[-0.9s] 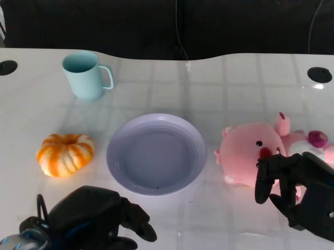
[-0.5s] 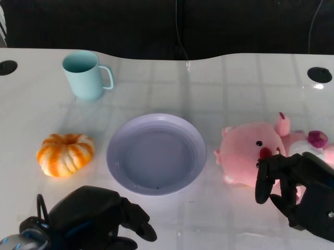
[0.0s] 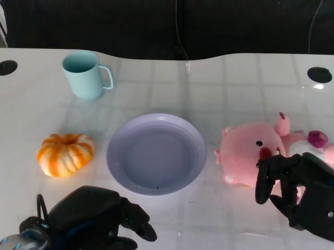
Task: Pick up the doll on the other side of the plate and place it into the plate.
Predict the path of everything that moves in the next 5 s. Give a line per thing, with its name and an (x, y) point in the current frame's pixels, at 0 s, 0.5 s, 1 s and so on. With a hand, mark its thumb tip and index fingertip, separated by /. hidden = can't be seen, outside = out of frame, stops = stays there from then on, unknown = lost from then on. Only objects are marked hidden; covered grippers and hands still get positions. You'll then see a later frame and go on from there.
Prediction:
pink plush doll: (272, 155) (272, 155) (272, 155) (273, 154) (273, 148) (273, 143) (272, 139) (269, 132) (229, 124) (181, 123) (156, 133)
left robot hand: (136, 245)/(154, 239) (136, 245)/(154, 239) (135, 245)/(153, 239) (135, 246)/(154, 239) (136, 247)/(155, 241) (139, 249)/(159, 247) (141, 249)/(161, 248) (141, 249)/(161, 247) (142, 249)/(162, 248) (146, 249)/(168, 249) (150, 249)/(172, 249)
right robot hand: (271, 196)/(260, 202) (268, 184)/(250, 178) (268, 174)/(258, 131) (281, 182)/(279, 128) (283, 170)/(279, 128) (285, 158)/(282, 126) (285, 151)/(284, 123) (281, 147)/(285, 116) (243, 141)/(245, 107) (198, 139)/(196, 105) (190, 138)/(184, 103)

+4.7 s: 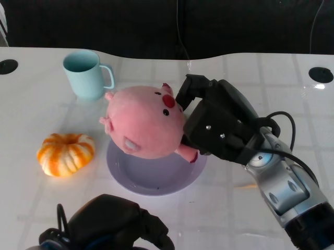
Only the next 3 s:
pink plush doll: (164, 124) (151, 140) (139, 155) (134, 161) stops
purple plate: (157, 155) (155, 159) (153, 162) stops
left robot hand: (149, 249)/(172, 249) (150, 249)/(172, 249) (151, 249)/(173, 248) (149, 249)/(170, 245) (145, 248)/(164, 242) (139, 247)/(158, 241) (140, 247)/(159, 241)
right robot hand: (183, 140)/(178, 106) (196, 137)/(188, 100) (209, 134)/(198, 94) (232, 160)/(216, 126) (261, 205)/(241, 183) (271, 209)/(256, 214) (271, 205)/(260, 210)

